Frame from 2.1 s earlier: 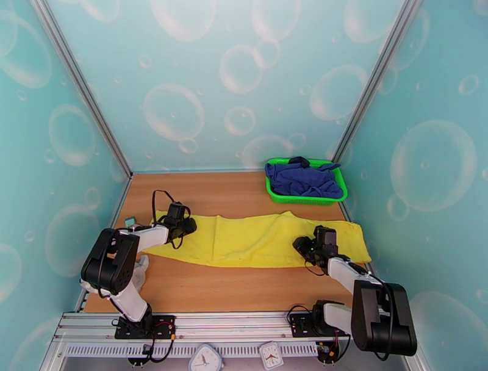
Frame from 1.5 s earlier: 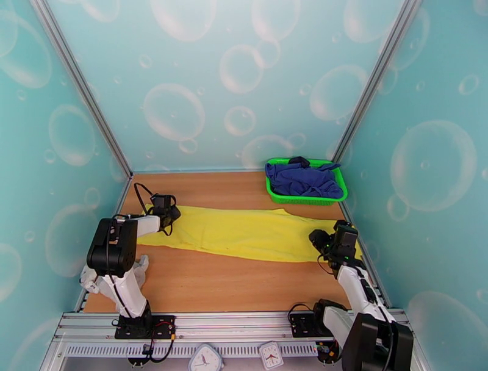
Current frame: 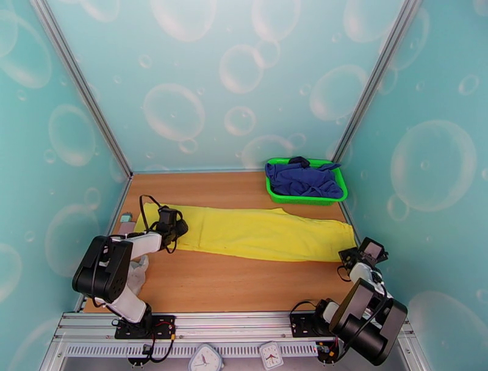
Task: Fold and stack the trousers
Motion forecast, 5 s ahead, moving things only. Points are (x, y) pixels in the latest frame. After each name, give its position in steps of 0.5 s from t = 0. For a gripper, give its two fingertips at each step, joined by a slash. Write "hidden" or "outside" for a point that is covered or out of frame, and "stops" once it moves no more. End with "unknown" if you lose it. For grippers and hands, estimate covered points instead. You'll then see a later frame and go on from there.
yellow trousers: (249, 234) (249, 234) (249, 234) (249, 234) (249, 234) (249, 234) (253, 233) (255, 233) (247, 233) (231, 232) (215, 231)
left gripper: (178, 229)/(183, 233) (178, 230)/(181, 233) (177, 231)/(180, 234) (177, 232)/(180, 234) (174, 230)/(180, 233) (167, 222)/(179, 227) (152, 215)/(165, 220) (150, 213)/(158, 216) (147, 211)/(152, 213) (135, 205)/(139, 207) (123, 198)/(127, 200)
right gripper: (342, 257)/(350, 252) (344, 258)/(349, 254) (345, 257)/(348, 254) (351, 244)/(354, 241) (343, 236)/(349, 233) (319, 216)/(334, 213) (294, 220)/(302, 217) (282, 221)/(287, 218) (276, 223)/(282, 219) (265, 225)/(275, 221) (255, 227)/(268, 224)

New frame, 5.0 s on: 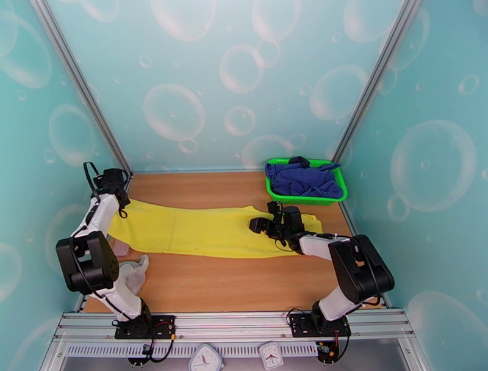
yellow trousers: (214, 231) (233, 231) (239, 231) (241, 231) (242, 231) (242, 231) (242, 231) (242, 231) (243, 231) (246, 231) (251, 231)
left gripper: (122, 198)/(126, 200) (177, 205)/(181, 207) (206, 211)/(209, 213) (219, 211)/(222, 214) (219, 215)/(226, 218) (209, 223)/(214, 227) (207, 225)/(213, 229) (210, 228)/(221, 232) (215, 233)/(229, 241) (204, 232)/(219, 239) (183, 226)/(196, 230)
right gripper: (254, 227)/(268, 224) (258, 227)/(271, 224) (261, 225)/(273, 222) (260, 224)/(273, 221) (260, 224)/(273, 221) (259, 223)/(272, 220) (259, 223)/(272, 220) (259, 223)/(272, 220) (259, 223)/(272, 220) (262, 224)/(276, 221) (267, 226)/(281, 223)

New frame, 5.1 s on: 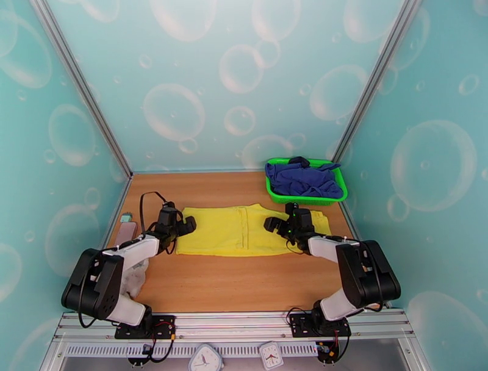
yellow trousers: (252, 231) (253, 231) (253, 231) (241, 229) (217, 225) (203, 222) (192, 220) (198, 221) (203, 221) (206, 221) (208, 221)
left gripper: (178, 224)/(191, 228) (176, 226)/(186, 231) (178, 226)/(183, 230) (172, 218)/(175, 220) (164, 203)/(167, 205) (168, 197)/(172, 199) (176, 192)/(180, 195) (194, 197)/(198, 199) (218, 207)/(221, 210) (224, 209)/(230, 211) (225, 207)/(234, 210)
right gripper: (268, 226)/(282, 223) (271, 229)/(286, 226) (272, 230)/(288, 227) (274, 231)/(292, 228) (270, 231)/(287, 228) (261, 232)/(275, 229) (253, 233)/(263, 229) (247, 233)/(253, 229) (246, 233)/(251, 229) (249, 233)/(255, 229) (252, 232)/(259, 228)

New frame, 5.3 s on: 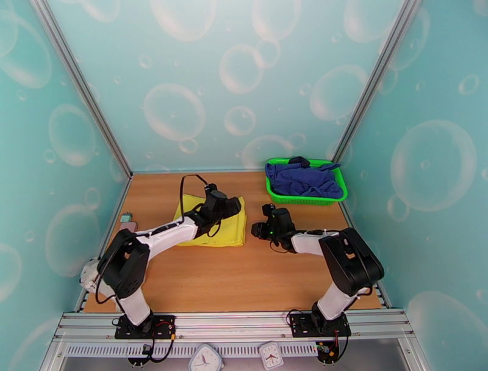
left gripper: (225, 206)/(236, 209) (176, 205)/(196, 206) (176, 203)/(194, 202) (174, 217)/(192, 218) (172, 228)/(190, 231) (171, 226)/(189, 230) (166, 218)/(186, 221) (166, 215)/(185, 218) (170, 219)/(187, 222) (177, 217)/(191, 220) (192, 215)/(199, 217)
right gripper: (255, 232)/(262, 227) (233, 207)/(246, 203) (231, 212)/(239, 209) (231, 219)/(242, 216) (233, 228)/(244, 224) (238, 238)/(249, 234) (240, 227)/(252, 223) (242, 223)/(255, 218) (243, 227)/(255, 222) stops

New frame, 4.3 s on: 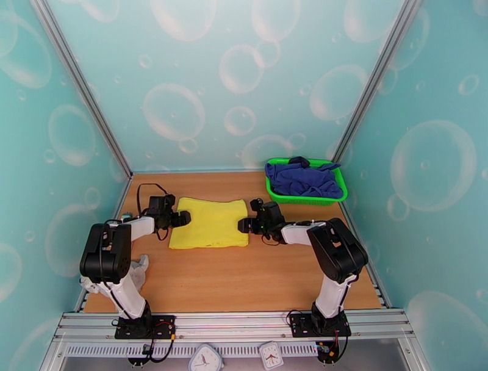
yellow trousers: (210, 224) (215, 223) (215, 220) (200, 209) (185, 198) (171, 190) (165, 191) stops
left gripper: (172, 218)/(188, 221) (186, 216)/(196, 218) (195, 212)/(199, 214) (182, 201)/(186, 203) (168, 191)/(172, 193) (156, 184)/(160, 186) (150, 190)/(159, 191) (154, 193)/(176, 193) (139, 219)/(167, 217) (135, 227)/(165, 222) (133, 220)/(163, 215)
right gripper: (241, 227)/(253, 223) (240, 227)/(252, 222) (240, 226)/(252, 221) (241, 227)/(253, 222) (242, 227)/(255, 222) (242, 227)/(256, 223) (242, 227)/(256, 223) (246, 227)/(262, 222) (279, 222)/(303, 220) (301, 219)/(333, 225) (300, 222)/(331, 227)

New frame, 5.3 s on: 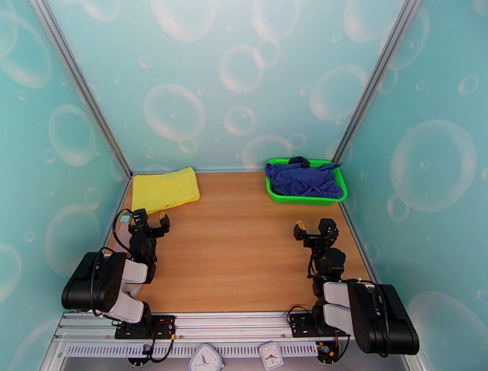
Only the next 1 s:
right gripper: (300, 222)/(331, 227) (296, 218)/(326, 221) (293, 213)/(322, 214)

